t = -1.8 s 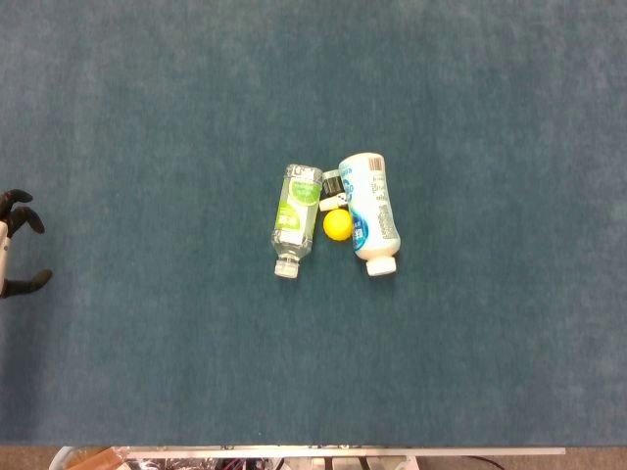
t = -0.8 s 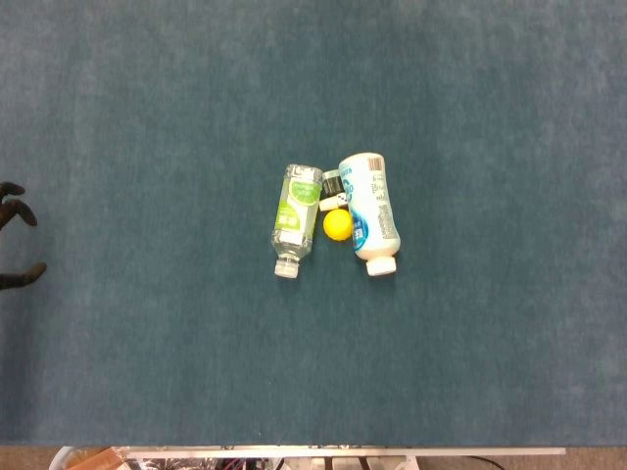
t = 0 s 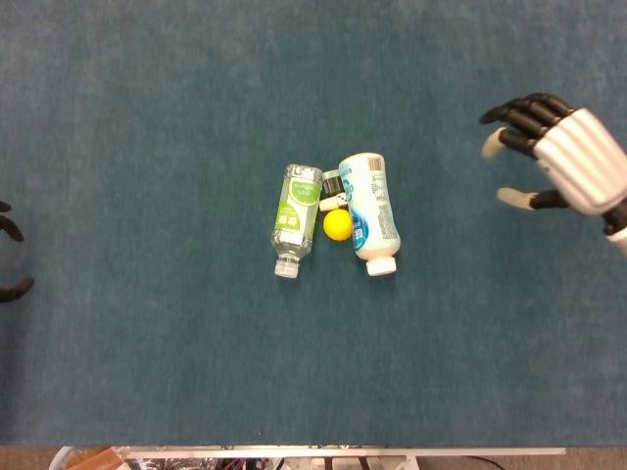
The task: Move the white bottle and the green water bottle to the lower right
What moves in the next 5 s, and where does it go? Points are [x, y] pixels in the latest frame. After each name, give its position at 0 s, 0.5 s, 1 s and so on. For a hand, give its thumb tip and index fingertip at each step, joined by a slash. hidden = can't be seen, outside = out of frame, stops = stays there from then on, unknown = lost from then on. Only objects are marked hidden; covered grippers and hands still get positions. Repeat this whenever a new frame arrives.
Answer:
white bottle with blue label: [370, 211] [370, 211] [370, 211] [370, 211] [369, 211] [374, 214] [384, 215] [397, 215] [412, 219] [442, 248] [472, 303]
left robot hand: [31, 280]/[22, 239] [28, 289]/[18, 247] [20, 297]/[7, 257] [15, 299]/[1, 259] [7, 305]/[0, 264] [3, 309]/[0, 269] [1, 311]/[0, 271] [3, 310]/[0, 270] [6, 308]/[0, 268] [17, 301]/[2, 263] [19, 299]/[5, 260]
right robot hand: [500, 194]/[485, 155] [461, 199]/[433, 167] [424, 207]/[387, 183] [406, 221]/[361, 202] [400, 226]/[351, 210] [401, 233]/[351, 215] [409, 238]/[356, 220] [418, 236]/[367, 217] [433, 239]/[382, 218] [465, 267]/[412, 247] [492, 323]/[440, 299]

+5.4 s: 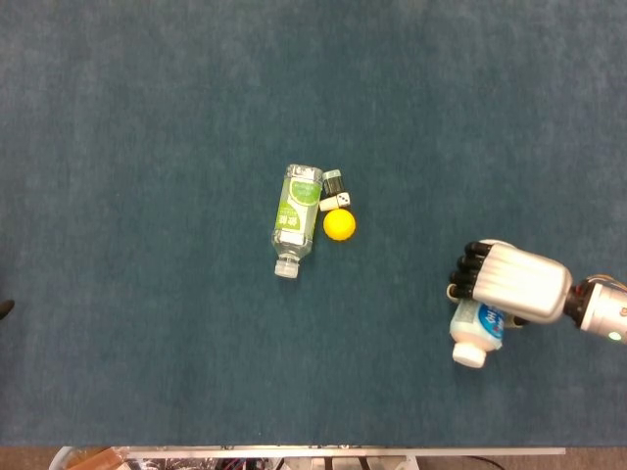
left robot hand: [12, 303]/[0, 263] [17, 303]/[2, 264] [14, 304]/[0, 264] [11, 306]/[0, 267] [6, 311]/[0, 271] [3, 313]/[0, 273] [16, 307]/[7, 268] [31, 289]/[21, 249] [36, 273]/[28, 231] [26, 275]/[18, 234] [16, 282]/[6, 241]
right robot hand: [503, 320]/[451, 296] [518, 325]/[450, 295] [506, 295]/[429, 261] [452, 231]/[382, 198] [390, 190]/[325, 157] [349, 204]/[284, 176] [331, 219]/[265, 198] [325, 227]/[258, 209] [322, 233]/[257, 217] [320, 237]/[261, 221] [322, 238]/[269, 222]

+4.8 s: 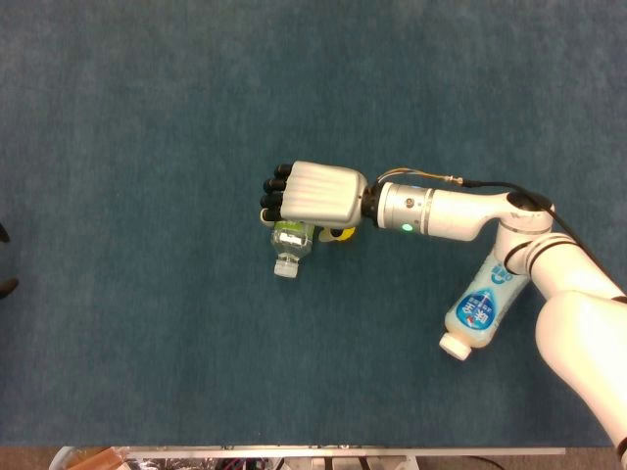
white bottle with blue label: [490, 298] [490, 298] [490, 298] [490, 298] [490, 298] [490, 298] [498, 299] [513, 303] stops
clear water bottle with green label: [297, 216] [310, 216] [315, 205] [332, 201] [376, 239] [406, 265] [435, 287] [456, 298] [449, 295] [457, 300] [457, 300]
left robot hand: [17, 281]/[8, 240] [14, 284]/[5, 243] [14, 285]/[4, 245] [17, 285]/[7, 244] [25, 283]/[14, 243] [20, 287]/[9, 248] [21, 289]/[9, 250] [25, 289]/[13, 249] [33, 283]/[22, 241] [79, 268]/[73, 222] [181, 259]/[188, 218]
right robot hand: [320, 237]/[265, 221] [323, 237]/[274, 220] [327, 224]/[277, 207] [346, 220]/[296, 203] [392, 259]/[344, 239] [419, 285]/[372, 262] [449, 308]/[398, 284] [470, 317]/[409, 288] [463, 293]/[380, 250] [484, 232]/[419, 181] [565, 145]/[549, 80]

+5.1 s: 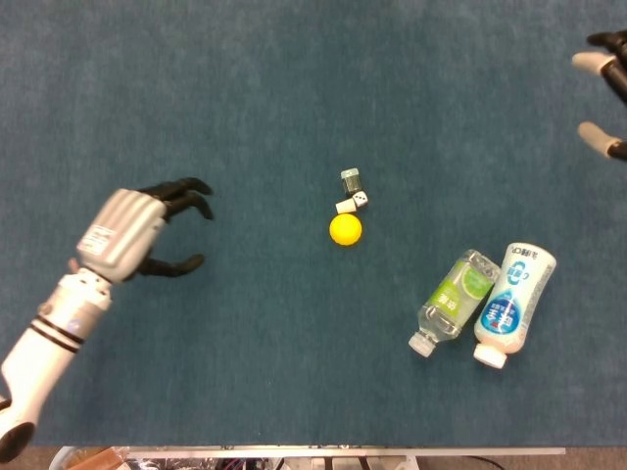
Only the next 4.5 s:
left robot hand: [202, 258]/[211, 217] [299, 280]/[315, 246] [345, 271]/[362, 238] [366, 256]/[383, 229] [377, 267]/[395, 239] [374, 260]/[391, 232] [379, 280]/[399, 252] [294, 254]/[315, 225] [160, 211]/[178, 181] [72, 211]/[85, 178]
right robot hand: [581, 127]/[575, 60] [612, 72]/[620, 4] outside outside outside outside outside outside outside outside

